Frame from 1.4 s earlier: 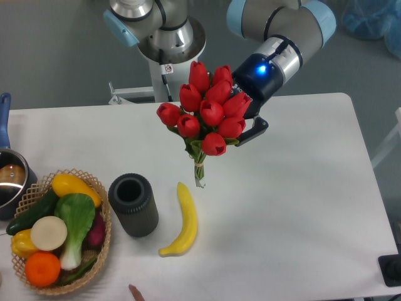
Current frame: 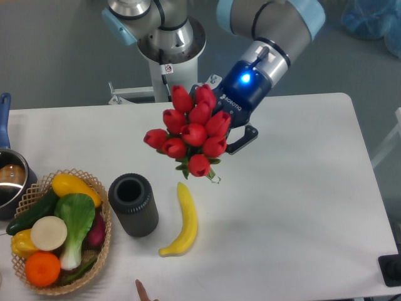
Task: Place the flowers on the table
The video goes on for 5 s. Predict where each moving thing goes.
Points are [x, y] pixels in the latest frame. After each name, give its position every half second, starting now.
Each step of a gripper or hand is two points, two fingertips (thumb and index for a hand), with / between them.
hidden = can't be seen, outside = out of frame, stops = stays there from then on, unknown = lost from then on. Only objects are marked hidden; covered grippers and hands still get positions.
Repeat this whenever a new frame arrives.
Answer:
red tulip bouquet: [192, 133] [207, 146] [222, 159] [230, 177] [224, 199] [227, 200] [229, 201] [228, 199] [224, 196] stops
human hand: [157, 300]/[138, 281] [157, 300]/[138, 281] [157, 300]/[138, 281] [157, 300]/[138, 281] [157, 300]/[138, 281] [157, 300]/[138, 281] [157, 300]/[138, 281] [157, 300]/[138, 281] [157, 300]/[138, 281] [170, 297]/[151, 279] [169, 300]/[150, 286]
gripper: [204, 164]/[181, 146] [213, 164]/[190, 151] [245, 164]/[223, 155] [250, 182]/[231, 170] [244, 204]/[228, 191] [247, 211]/[231, 197] [245, 208]/[229, 194] [246, 198]/[230, 185] [241, 194]/[221, 177] [261, 194]/[232, 174] [290, 181]/[260, 161]

